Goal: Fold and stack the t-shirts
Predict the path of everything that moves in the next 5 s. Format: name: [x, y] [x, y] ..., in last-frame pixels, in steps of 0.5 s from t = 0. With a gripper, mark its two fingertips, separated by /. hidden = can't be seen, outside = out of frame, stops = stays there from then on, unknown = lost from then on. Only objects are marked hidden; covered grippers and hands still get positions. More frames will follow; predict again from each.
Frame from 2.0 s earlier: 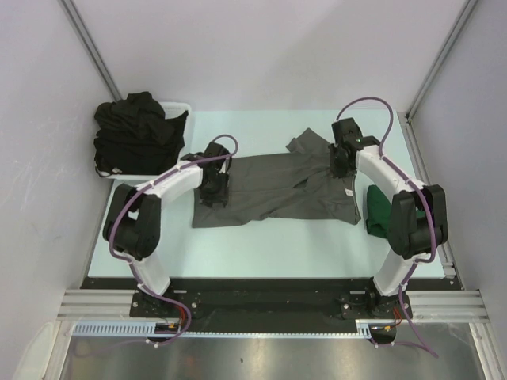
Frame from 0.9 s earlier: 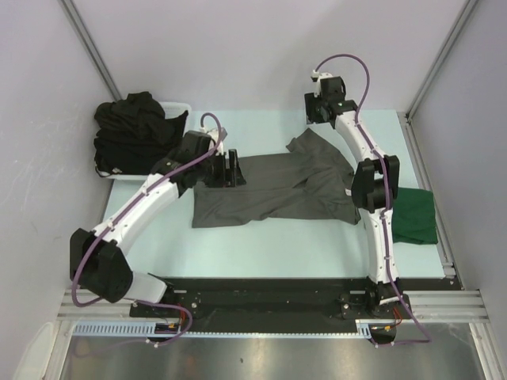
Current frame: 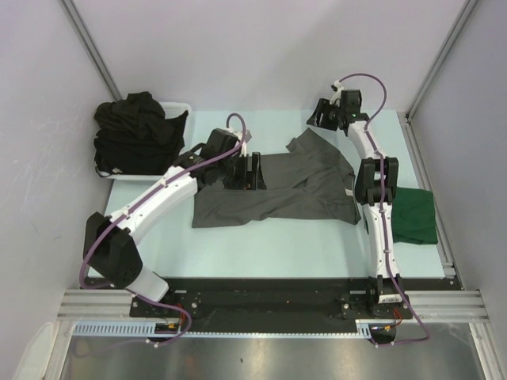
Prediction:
robot's left gripper: [246, 188]/[266, 188] [245, 190]/[265, 190] [245, 191]/[265, 191] [244, 192]/[264, 193] [237, 187]/[258, 189] [223, 171]/[241, 170] [206, 164]/[226, 163] [196, 161]/[216, 159] [193, 163]/[213, 161] [195, 163]/[211, 161] [204, 163]/[204, 163]
robot's right gripper: [308, 123]/[319, 125] [305, 126]/[315, 128] [301, 130]/[308, 132] [304, 132]/[305, 132] [305, 134]/[305, 134] [316, 129]/[316, 129] [320, 133]/[320, 133] [321, 135]/[321, 135] stops

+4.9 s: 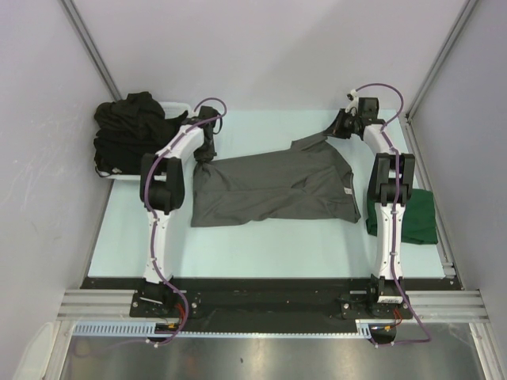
robot's left gripper: [202, 163]/[205, 163] [204, 163]/[204, 163] [210, 164]/[210, 164] [211, 165]/[211, 165] [210, 158]/[210, 158] [209, 155]/[209, 155] [207, 159]/[207, 159] [209, 161]/[209, 161] [210, 167]/[210, 167] [207, 173]/[207, 173] [209, 175]/[209, 175]
robot's right gripper: [325, 134]/[325, 134] [326, 133]/[326, 133] [332, 131]/[332, 131] [334, 126]/[334, 126] [334, 129]/[334, 129] [336, 125]/[336, 125] [339, 130]/[339, 130] [342, 141]/[342, 141] [338, 152]/[338, 152] [343, 162]/[343, 162] [345, 174]/[345, 174]

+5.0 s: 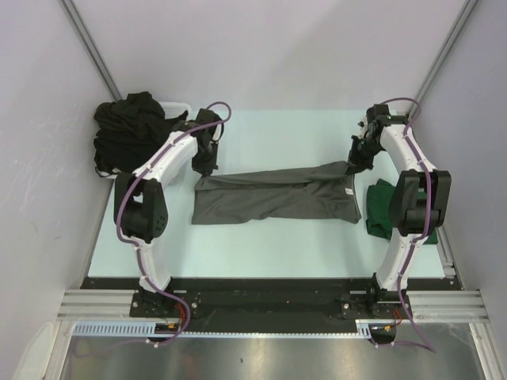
grey t-shirt: [278, 195] [278, 196] [277, 197] [277, 198] [277, 199] [277, 198] [278, 198] [279, 192] [277, 186] stops
robot's left gripper: [209, 175]/[209, 175] [209, 180]/[209, 180] [209, 180]/[209, 180] [209, 180]/[209, 180] [209, 180]/[209, 180] [209, 180]/[209, 180] [209, 180]/[209, 180] [209, 179]/[209, 179] [213, 153]/[213, 153] [211, 153]/[211, 153] [208, 157]/[208, 157]
robot's right gripper: [345, 175]/[345, 175] [347, 180]/[347, 180] [343, 192]/[343, 192] [345, 202]/[345, 202] [347, 212]/[347, 212] [348, 210]/[348, 210] [351, 174]/[351, 174] [349, 150]/[349, 150] [352, 144]/[352, 144] [361, 147]/[361, 147] [356, 145]/[356, 145]

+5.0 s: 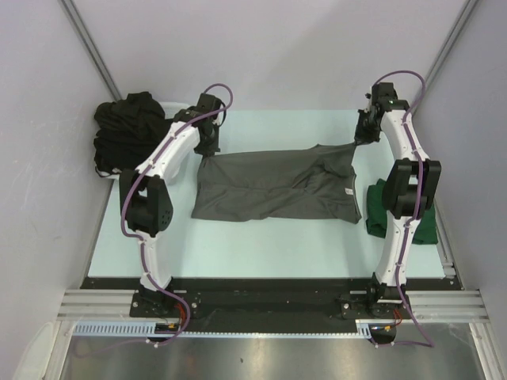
grey t-shirt: [277, 184] [280, 192] [279, 197] stops
robot's left gripper: [209, 155]/[209, 155] [202, 175]/[202, 175] [202, 186]/[202, 186] [201, 201]/[201, 201] [200, 202]/[205, 203] [200, 199]/[208, 200] [201, 199]/[207, 199] [201, 200]/[208, 201] [196, 217]/[202, 217] [200, 206]/[207, 206] [210, 190]/[218, 191]
robot's right gripper: [356, 144]/[356, 144] [355, 157]/[355, 157] [354, 182]/[354, 182] [354, 193]/[354, 193] [351, 202]/[359, 205] [351, 178]/[361, 181] [339, 183]/[349, 185] [339, 183]/[349, 185] [336, 185]/[345, 186] [331, 186]/[341, 188] [335, 201]/[345, 203]

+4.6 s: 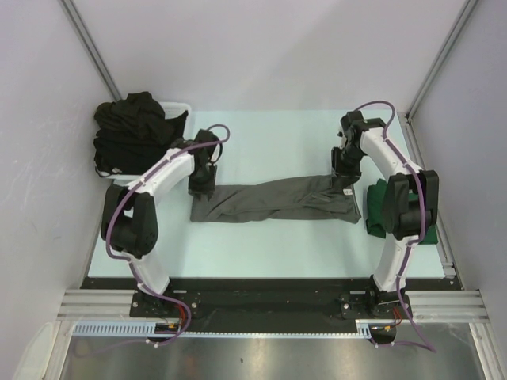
robot's left gripper: [201, 200]/[209, 200] [211, 190]/[218, 191] [213, 193]/[220, 194] [212, 198]/[219, 199] [212, 198]/[219, 199] [211, 200]/[219, 201] [211, 200]/[218, 201] [212, 200]/[219, 201] [218, 195]/[226, 196] [219, 194]/[227, 195] [212, 199]/[221, 200]
robot's right gripper: [332, 186]/[342, 188] [336, 204]/[346, 206] [332, 191]/[342, 193] [310, 192]/[319, 192] [304, 188]/[313, 188] [305, 192]/[314, 192] [310, 193]/[312, 193] [314, 196]/[314, 196] [325, 201]/[325, 201] [321, 216]/[321, 216] [310, 195]/[318, 194]

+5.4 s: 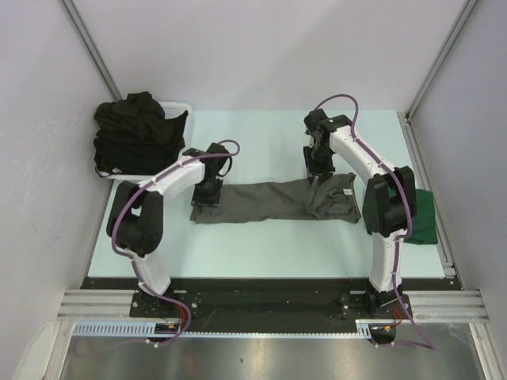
robot's left gripper: [202, 212]/[211, 213] [196, 221]/[206, 223] [193, 221]/[202, 222] [194, 219]/[201, 220] [193, 219]/[199, 220] [191, 220]/[196, 220] [190, 210]/[199, 211] [211, 189]/[216, 189] [245, 178]/[245, 178] [260, 189]/[260, 189] [251, 200]/[251, 200]
robot's right gripper: [311, 184]/[319, 184] [312, 189]/[320, 188] [316, 191]/[324, 191] [316, 192]/[324, 191] [316, 192]/[323, 192] [316, 193]/[323, 193] [323, 191]/[331, 191] [322, 189]/[328, 189] [302, 173]/[302, 173] [302, 183]/[302, 183] [311, 193]/[311, 193]

